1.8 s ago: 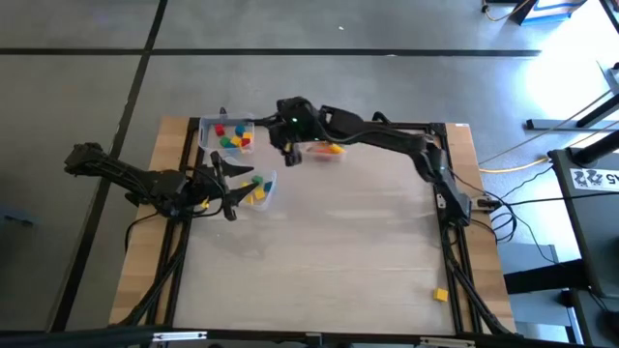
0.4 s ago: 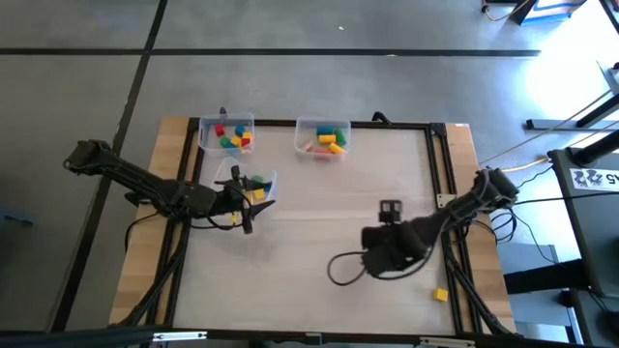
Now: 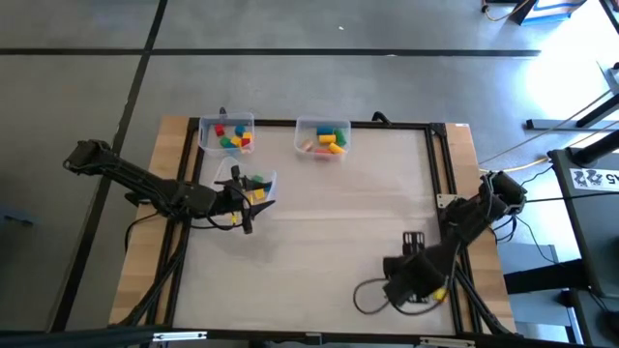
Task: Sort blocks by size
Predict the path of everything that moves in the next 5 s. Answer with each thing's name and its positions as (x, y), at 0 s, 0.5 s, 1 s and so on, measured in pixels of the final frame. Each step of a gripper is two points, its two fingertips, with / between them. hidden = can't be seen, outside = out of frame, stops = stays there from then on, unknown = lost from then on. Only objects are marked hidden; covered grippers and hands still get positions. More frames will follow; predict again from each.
yellow cube block: (440, 295) hidden hidden hidden hidden hidden hidden (309, 163) (283, 144) (253, 134) (240, 132)
robot's left gripper: (271, 186)/(275, 201) (271, 186)/(275, 201) (271, 187)/(275, 202) (271, 187)/(275, 202) (271, 187)/(275, 202) (270, 184)/(273, 199) (261, 176)/(265, 192) (258, 171)/(263, 187) (257, 165)/(262, 181) stops
robot's right gripper: (411, 273)/(410, 256) (432, 300)/(430, 282) (443, 302)/(444, 285) (440, 304)/(441, 288) (438, 302)/(438, 293) (386, 277)/(386, 268) (336, 217)/(335, 209) (305, 167)/(307, 159) (279, 147)/(281, 139) (245, 134)/(248, 126) (237, 130)/(241, 122)

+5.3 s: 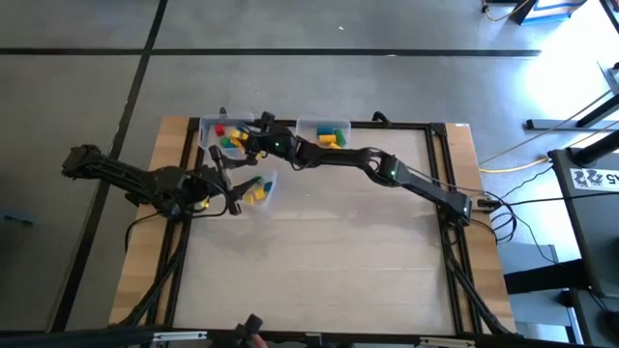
yellow cube block: (238, 134) (230, 133) stops
robot's left gripper: (254, 161)/(260, 177) (252, 162)/(257, 177) (255, 171)/(258, 184) (258, 182)/(259, 184) (259, 186)/(259, 187) (259, 196)/(259, 196) (254, 197)/(254, 197) (248, 195)/(248, 196) stops
robot's right gripper: (237, 135)/(243, 121) (265, 135)/(264, 119) (301, 162)/(294, 147) (335, 183)/(331, 166) (369, 196)/(369, 178) (382, 205)/(383, 188) (385, 211)/(386, 194) stops

